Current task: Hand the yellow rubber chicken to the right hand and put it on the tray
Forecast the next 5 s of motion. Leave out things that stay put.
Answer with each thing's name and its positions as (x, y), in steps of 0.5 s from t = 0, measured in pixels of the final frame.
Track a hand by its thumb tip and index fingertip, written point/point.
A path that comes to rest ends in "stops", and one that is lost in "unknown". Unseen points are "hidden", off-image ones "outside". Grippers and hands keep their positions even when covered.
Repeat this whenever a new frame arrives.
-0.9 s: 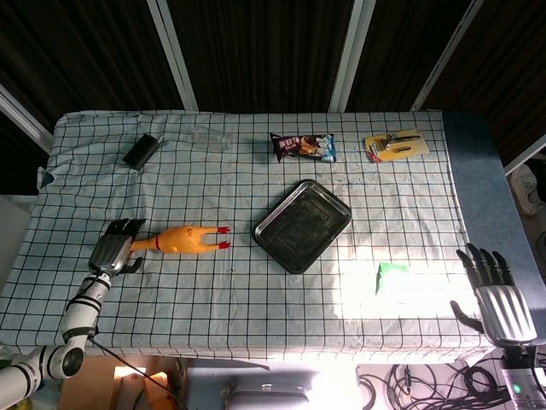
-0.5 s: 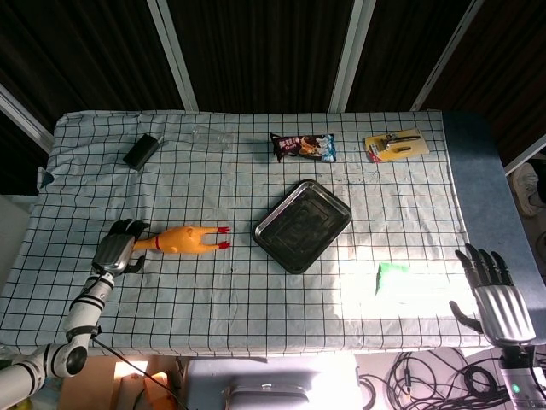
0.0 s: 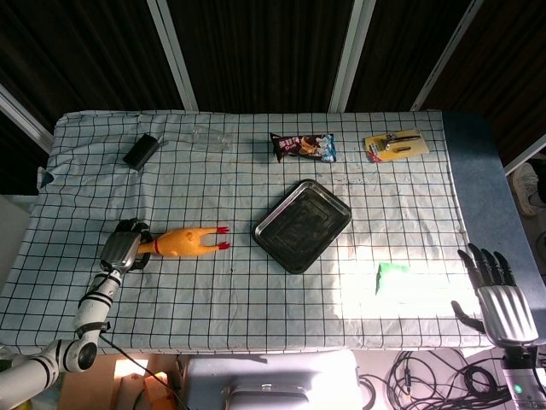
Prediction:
yellow rubber chicken: (172, 243) (182, 250) (195, 255) (206, 257) (206, 259) (209, 260) (210, 260) stops
left robot hand: (149, 254)/(151, 237) (157, 255)/(160, 242) (168, 262)/(171, 248) (179, 265)/(182, 251) (181, 266)/(183, 253) (183, 268)/(186, 254) stops
right robot hand: (453, 302)/(458, 250) (449, 302)/(454, 250) (396, 284)/(393, 232) (310, 266)/(299, 214) (235, 278)/(221, 229) (228, 273)/(220, 239) (230, 274)/(219, 234) (232, 277)/(219, 233) (230, 273)/(221, 240) (229, 276)/(222, 247) (229, 278)/(219, 246)

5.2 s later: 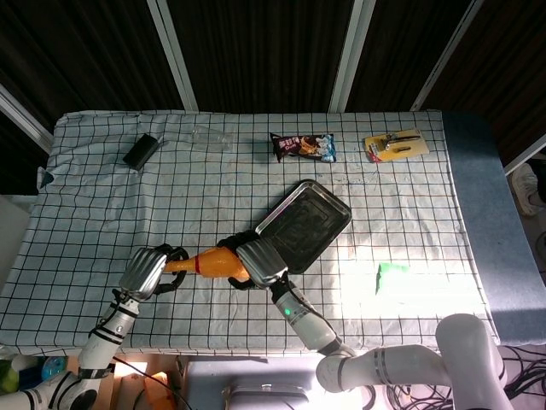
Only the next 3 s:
yellow rubber chicken: (212, 264) (212, 261) (243, 240) (301, 215) (315, 221) stops
left robot hand: (185, 272)/(188, 257) (178, 266)/(188, 246) (174, 278)/(177, 227) (144, 273)/(142, 224) (139, 272)/(135, 224) (124, 276)/(118, 228) (71, 292)/(61, 243)
right robot hand: (229, 278)/(218, 245) (227, 272)/(221, 244) (257, 254)/(252, 224) (316, 231)/(315, 203) (329, 237)/(328, 206) (339, 244)/(337, 198) (376, 245)/(377, 192)

